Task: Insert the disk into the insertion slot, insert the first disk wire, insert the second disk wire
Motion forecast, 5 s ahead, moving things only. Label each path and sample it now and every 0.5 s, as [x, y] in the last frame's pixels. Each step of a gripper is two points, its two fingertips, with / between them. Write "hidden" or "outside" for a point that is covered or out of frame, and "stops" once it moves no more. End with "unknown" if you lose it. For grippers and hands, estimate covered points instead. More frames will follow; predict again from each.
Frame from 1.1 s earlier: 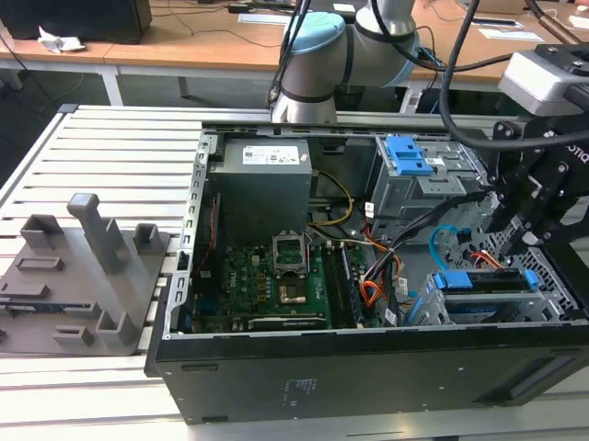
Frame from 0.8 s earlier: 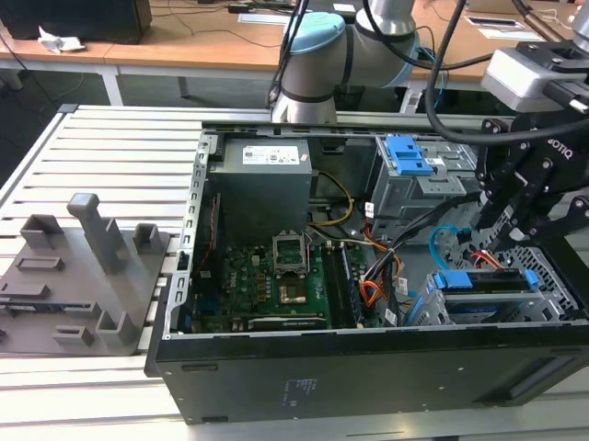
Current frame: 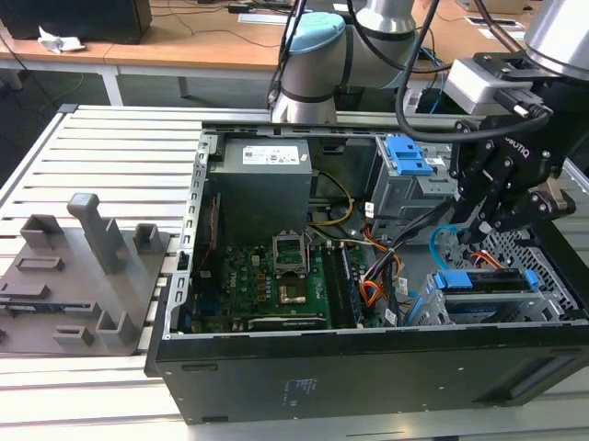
blue SATA cable: [443, 240] [443, 240] [442, 240] [443, 241] [449, 247] [452, 250] [453, 249] [456, 249] [459, 248] stops
gripper: [455, 221]/[469, 239] [452, 227]/[466, 245] [457, 234]/[460, 238] [457, 235]/[460, 239] [474, 255]/[478, 260] [476, 261]/[479, 266] [478, 261]/[481, 266] [481, 261]/[484, 266] [485, 262]/[488, 266] stops

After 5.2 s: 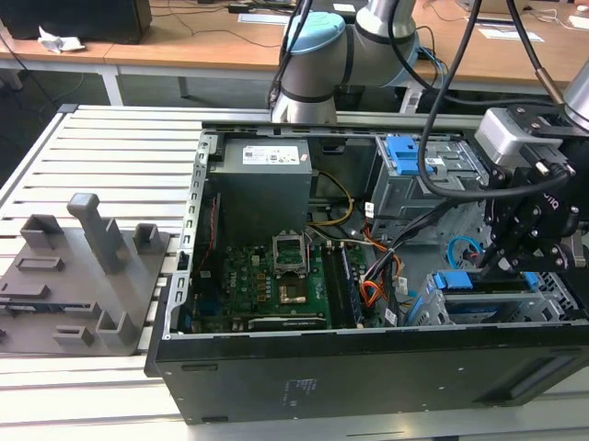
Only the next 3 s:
gripper: [487, 266]/[489, 270] [486, 267]/[489, 272] [484, 265]/[490, 276] [494, 251]/[499, 260] [502, 248]/[502, 248] [491, 248]/[491, 249] [485, 248]/[485, 249]

